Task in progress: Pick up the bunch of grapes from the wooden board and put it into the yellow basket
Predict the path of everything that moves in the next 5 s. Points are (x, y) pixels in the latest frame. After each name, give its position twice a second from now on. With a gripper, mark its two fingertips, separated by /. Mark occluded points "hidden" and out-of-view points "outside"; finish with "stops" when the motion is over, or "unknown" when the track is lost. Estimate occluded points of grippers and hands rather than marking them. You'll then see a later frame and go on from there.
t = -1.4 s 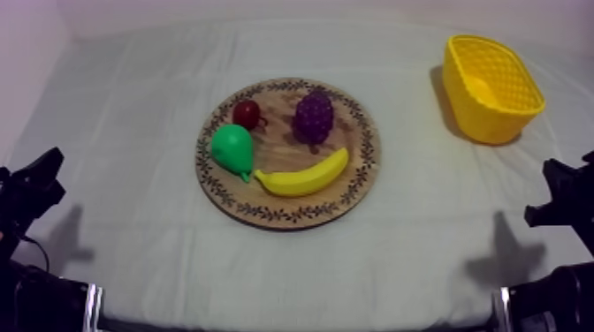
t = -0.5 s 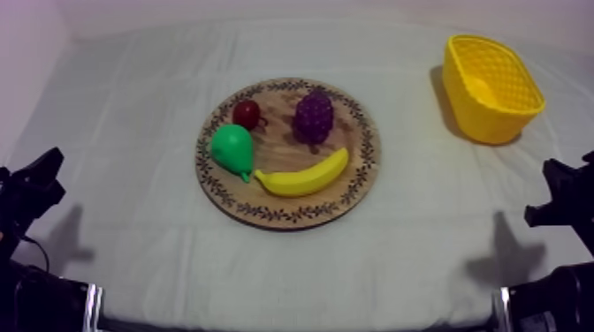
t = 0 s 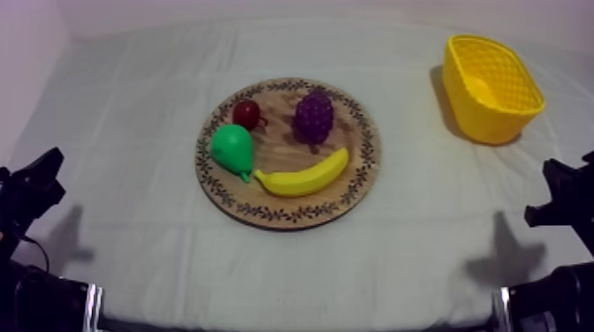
robot's right gripper: (552, 167)/(553, 167) (552, 167)/(553, 167) (552, 167)/(553, 167) (552, 167)/(553, 167) (552, 166)/(553, 166) (548, 153)/(549, 153) (549, 94)/(550, 94) (504, 33)/(505, 33) outside outside (331, 27)/(331, 27)

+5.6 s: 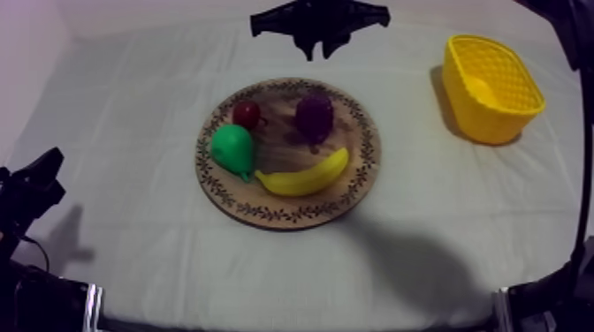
purple bunch of grapes: (314, 117) (314, 117) (314, 117) (314, 117) (315, 109) (342, 68) (416, 14) (485, 9) (520, 40) (509, 76) (492, 92)
robot's right gripper: (324, 56)/(338, 51) (301, 70)/(362, 50) (300, 97)/(357, 77) (297, 120)/(349, 101) (308, 112)/(342, 100) (327, 72)/(365, 59) (401, 4)/outside (471, 3)/outside (503, 39)/(535, 34) (495, 71)/(527, 66) (491, 59)/(535, 56)

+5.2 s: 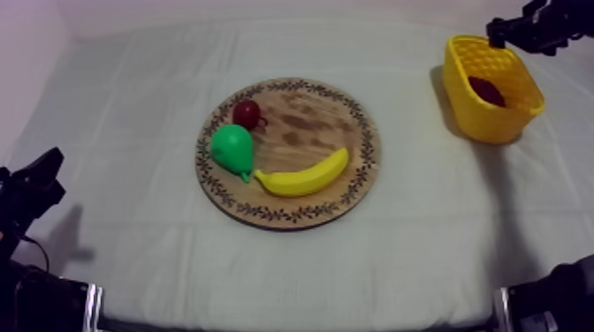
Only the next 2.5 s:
robot's right gripper: (496, 52)/(539, 50) (531, 49)/(564, 52) (566, 98)/(584, 102) (557, 144)/(565, 144) (552, 161)/(553, 161) (553, 162)/(554, 162)

